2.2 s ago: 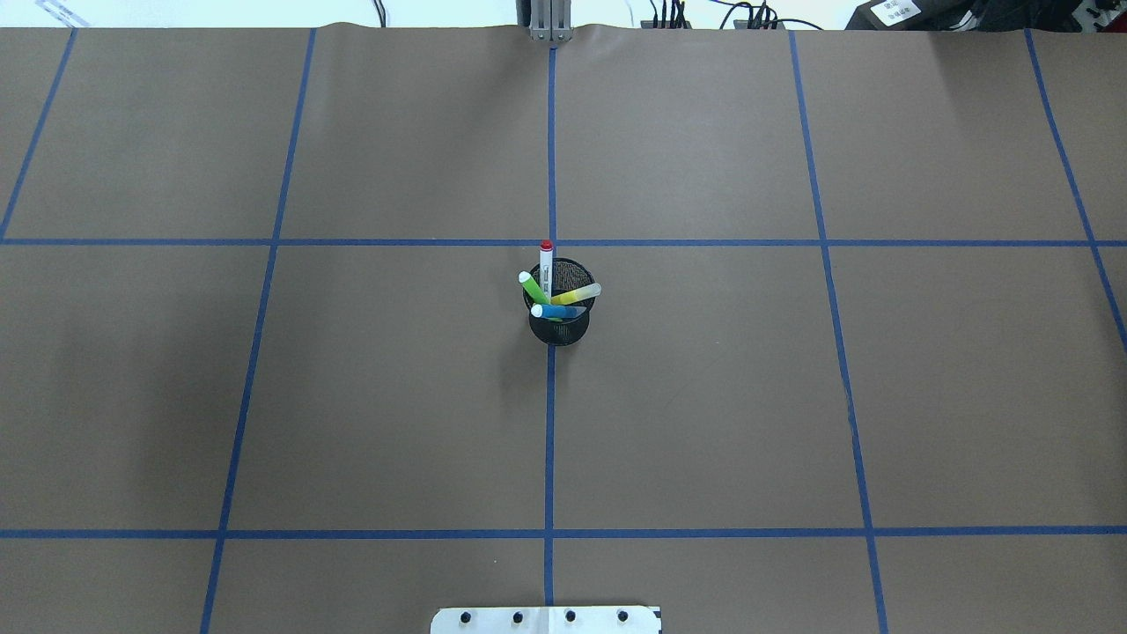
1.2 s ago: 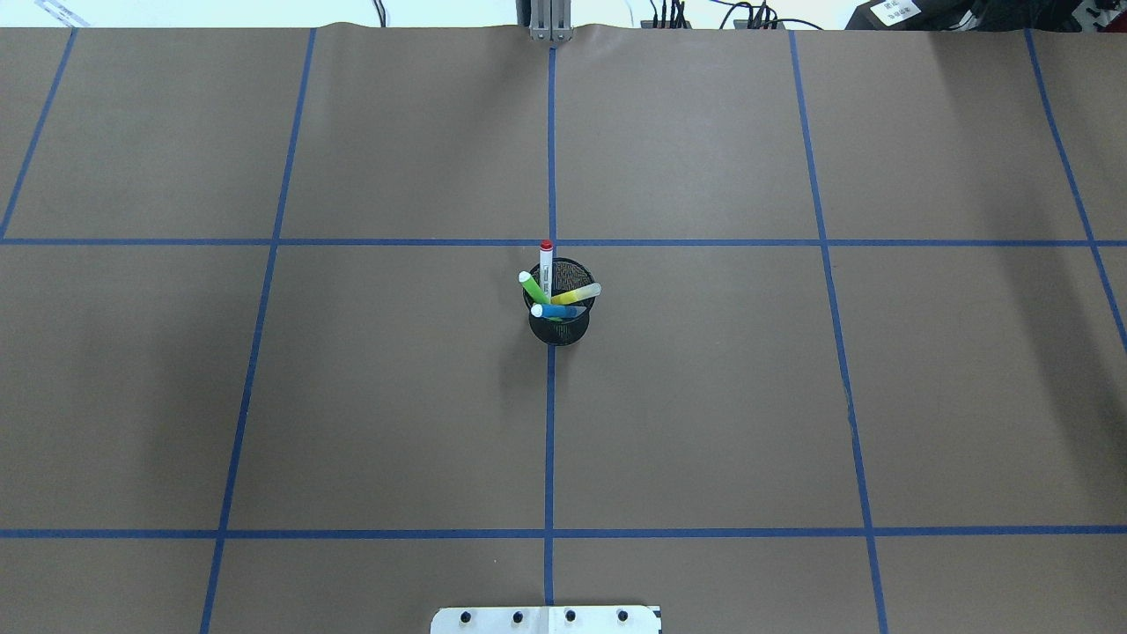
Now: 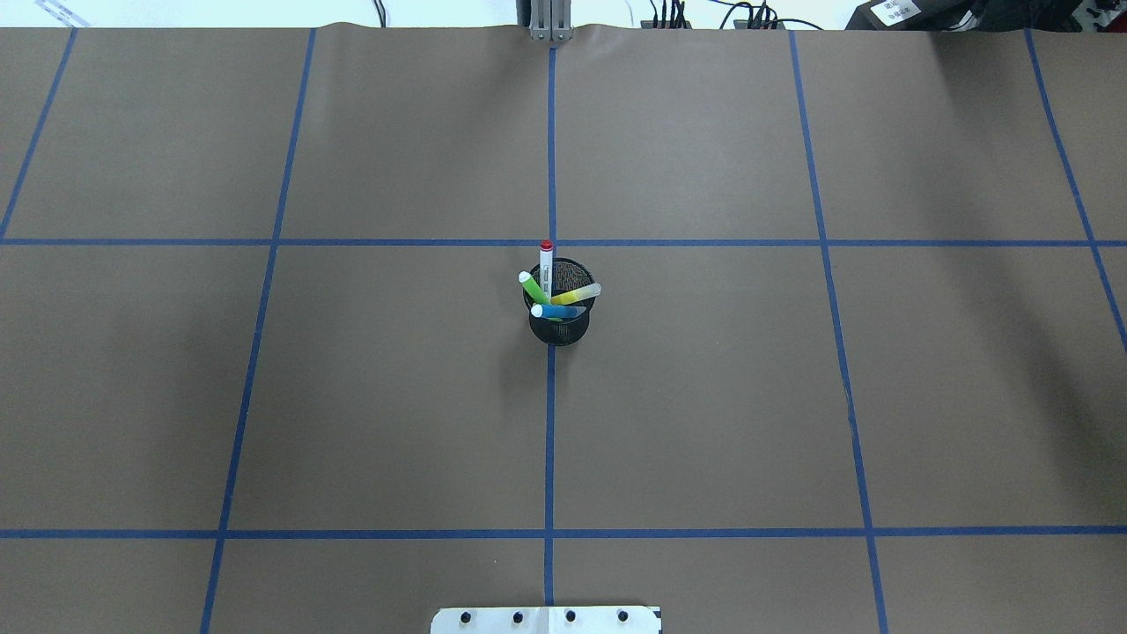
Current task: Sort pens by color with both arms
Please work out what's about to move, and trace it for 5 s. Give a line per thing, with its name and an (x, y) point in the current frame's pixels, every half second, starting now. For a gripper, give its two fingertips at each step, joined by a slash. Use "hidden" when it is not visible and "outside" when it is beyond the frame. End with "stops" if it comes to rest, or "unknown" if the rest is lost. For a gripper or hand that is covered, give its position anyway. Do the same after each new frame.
robot's right gripper: outside (1089, 103)/outside (1017, 81)/(1101, 63) (857, 103)/(938, 96) (718, 161)/(791, 196) (627, 218)/(682, 262) (567, 273)/(621, 312) (547, 301)/(591, 330) (537, 309)/(578, 336) (533, 305)/(576, 333) (538, 296)/(581, 323)

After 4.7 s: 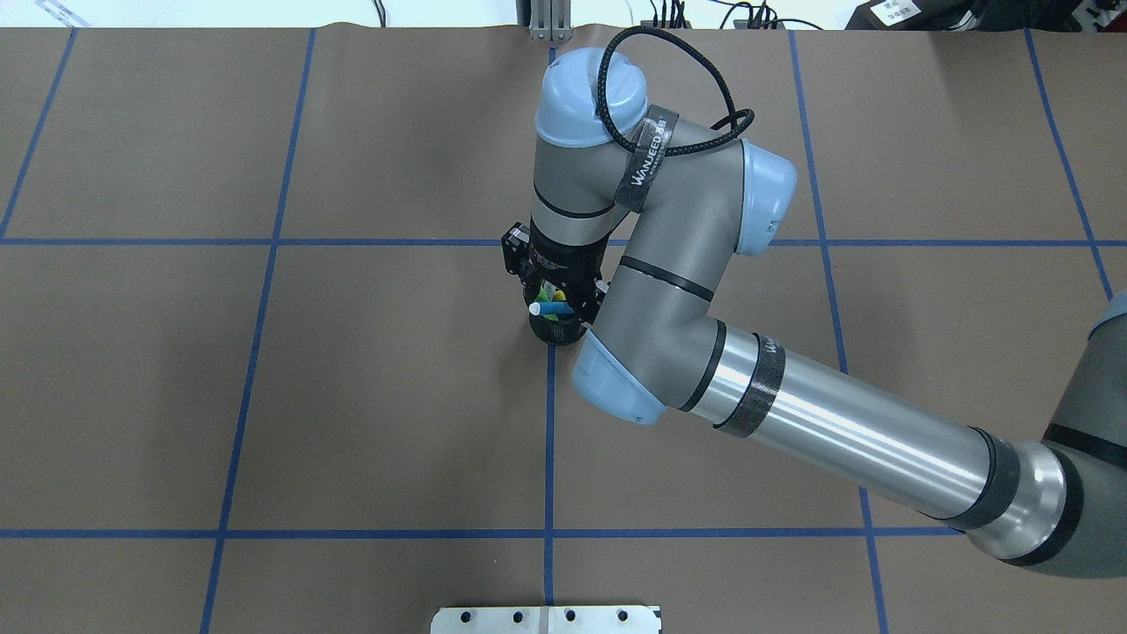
blue highlighter pen: (555, 308) (555, 308) (555, 308) (555, 308) (555, 308) (555, 309) (555, 301) (569, 261) (590, 206) (653, 116) hidden
robot's left gripper: outside outside outside outside outside outside outside outside outside (88, 135)/(168, 128) (264, 153)/(337, 140)
robot's right gripper: (534, 300)/(576, 328) (539, 294)/(582, 320) (527, 289)/(569, 315) (527, 300)/(564, 323) (531, 307)/(565, 328) (534, 309)/(562, 325) (544, 312)/(555, 318) (549, 276)/(561, 284) (577, 220)/(591, 230) (641, 119)/(658, 122) (652, 79)/(666, 80)

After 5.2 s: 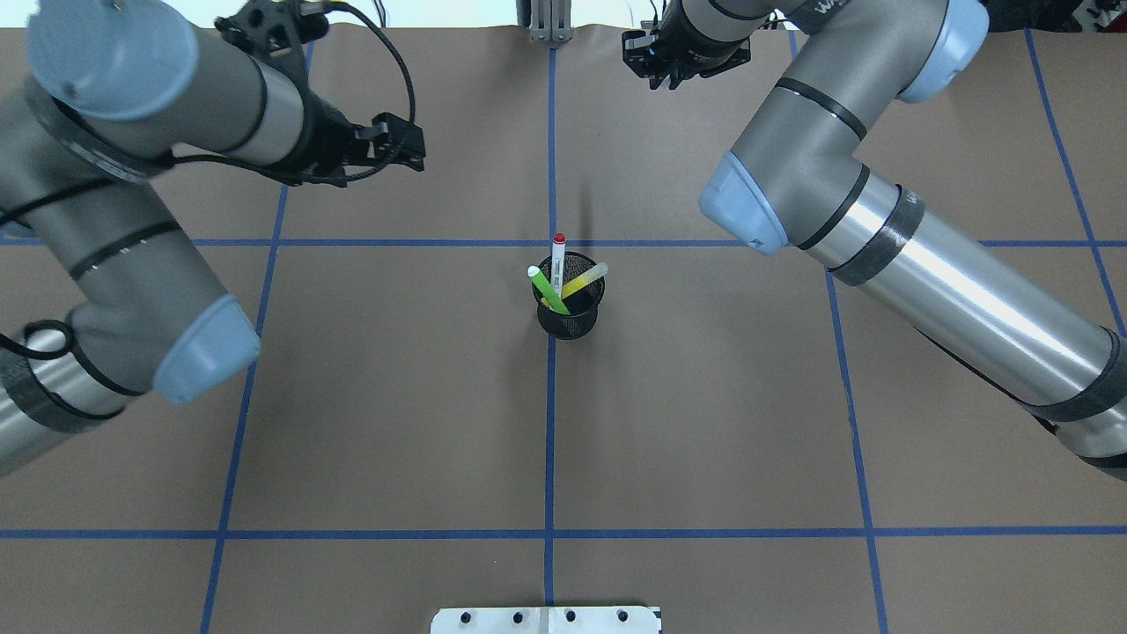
blue highlighter pen: hidden hidden (653, 213) (629, 218) (584, 228) (576, 230) stops
white marker with red cap: (557, 273) (557, 273) (557, 273) (557, 273) (557, 273) (557, 273) (559, 271) (564, 266) (569, 260) (544, 227) (519, 193)
green highlighter pen: (549, 291) (549, 291) (549, 291) (549, 292) (549, 294) (549, 294) (556, 294) (569, 295) (583, 296) stops
robot's left gripper: (344, 175)/(415, 160) (461, 218)/(528, 200) (520, 232)/(580, 216) (543, 244)/(584, 235) (551, 245)/(579, 239) (545, 238)/(572, 232) (554, 233)/(567, 230) (558, 230)/(571, 227) (557, 199)/(572, 197) (538, 113)/(553, 110) (506, 52)/(521, 48)
robot's right gripper: (655, 82)/(669, 82) (662, 107)/(675, 107) (659, 130)/(674, 130) (661, 110)/(718, 116) (700, 83)/(767, 96) (753, 60)/(821, 77) (760, 58)/(829, 76) (765, 61)/(834, 79) (759, 61)/(828, 80) (734, 75)/(801, 103) (721, 143)/(781, 184)

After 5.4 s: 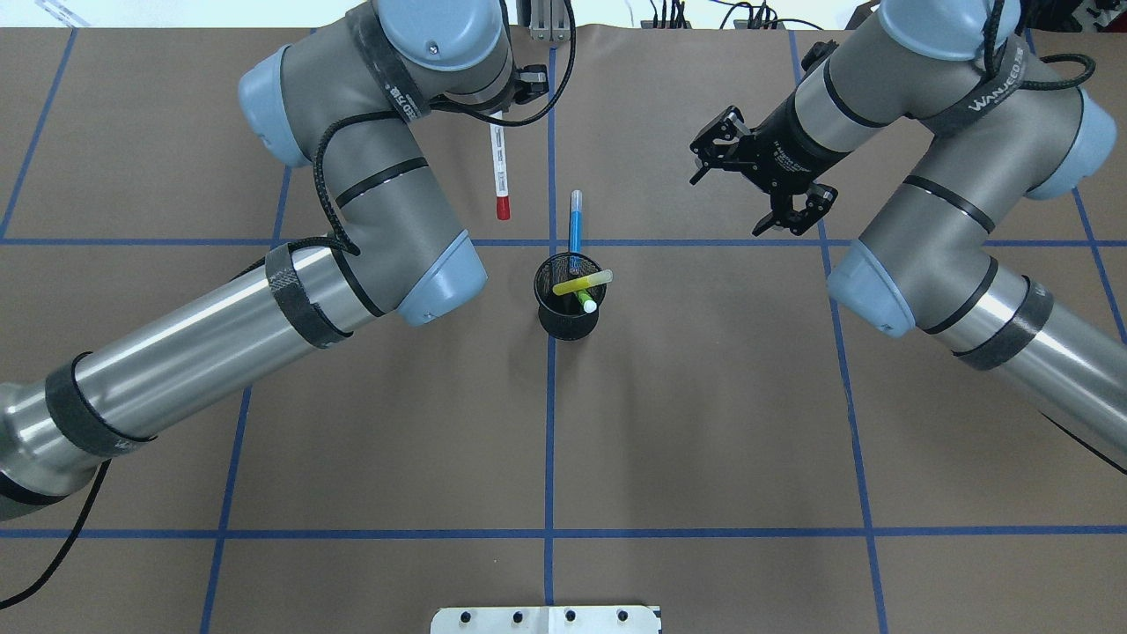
white marker with red cap: (500, 167) (503, 193) (518, 198) (534, 202) stops
robot's left gripper: (489, 104)/(504, 102) (494, 151)/(507, 150) (517, 143)/(530, 141) (525, 147)/(544, 144) (497, 128)/(563, 118) (394, 111)/(464, 105) (253, 102)/(326, 103) (137, 98)/(211, 107) (58, 100)/(133, 110) (22, 93)/(97, 105) (20, 93)/(96, 105)
robot's right gripper: (696, 182)/(753, 228) (668, 229)/(718, 282) (637, 250)/(678, 298) (610, 272)/(647, 316) (609, 279)/(643, 319) (595, 279)/(628, 316) (573, 278)/(605, 313) (571, 287)/(597, 315) (574, 288)/(595, 310) stops

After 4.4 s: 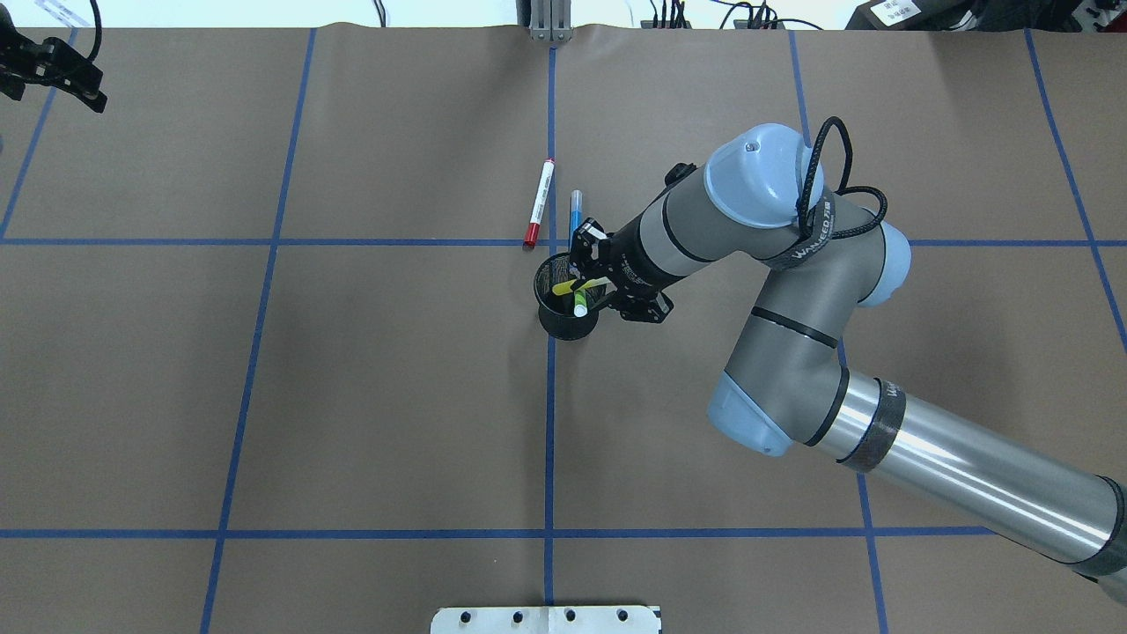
green highlighter pen: (579, 298) (578, 298) (578, 298) (576, 299) (576, 299) (576, 300) (575, 299) (574, 282) (573, 244) (571, 196) (566, 144)
robot's left gripper: (24, 94)/(99, 106) (20, 93)/(96, 105) (20, 93)/(96, 105) (19, 94)/(95, 106) (19, 94)/(95, 106) (19, 94)/(95, 106) (21, 95)/(98, 105) (22, 93)/(99, 104) outside/(76, 93) outside/(77, 87) outside/(0, 129)
robot's right gripper: (576, 285)/(595, 305) (576, 282)/(596, 303) (563, 278)/(593, 309) (559, 293)/(580, 313) (559, 297)/(582, 320) (564, 303)/(575, 314) (562, 301)/(572, 310) (560, 282)/(570, 292) (564, 254)/(573, 266) (566, 201)/(575, 215) (550, 139)/(561, 152)

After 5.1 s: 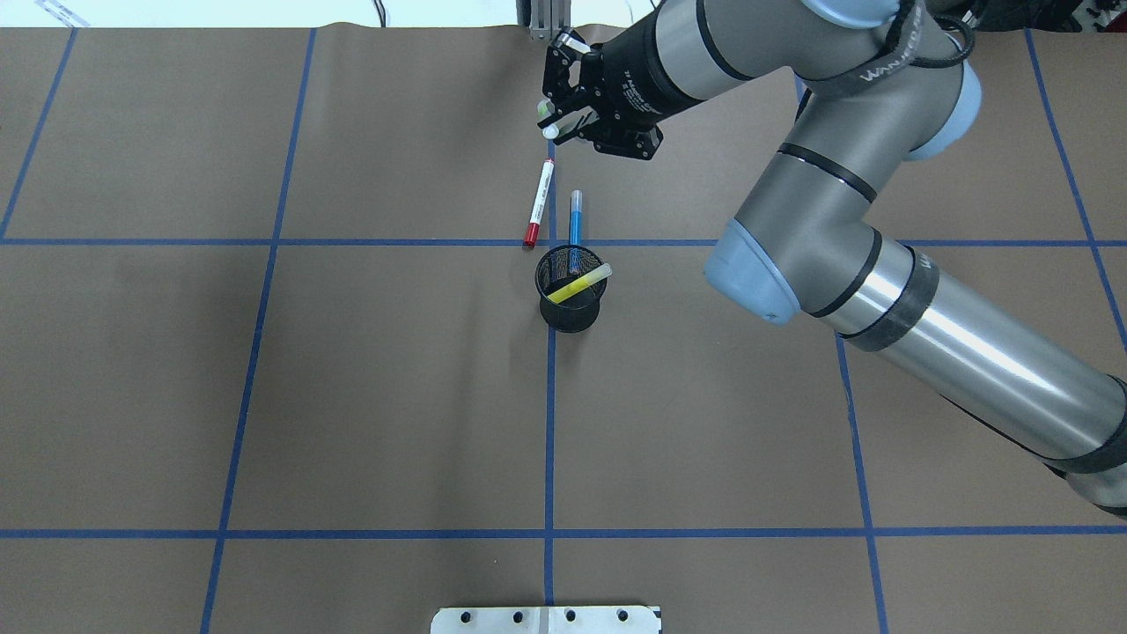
green highlighter pen: (560, 125) (523, 101) (496, 133) (495, 184) (502, 229) stops
robot's left gripper: outside outside outside outside (7, 135)/(79, 118) (167, 156)/(233, 122) (318, 177)/(368, 124) (460, 236)/(492, 175) (546, 285)/(558, 219) (601, 287)/(607, 225) (611, 295)/(616, 245)
robot's right gripper: (544, 121)/(556, 133) (517, 90)/(529, 97) (490, 146)/(501, 151) (491, 172)/(509, 180) (493, 144)/(535, 165) (557, 68)/(612, 104) (738, 86)/(793, 120) (902, 125)/(967, 133) (1044, 188)/(1122, 185) outside outside

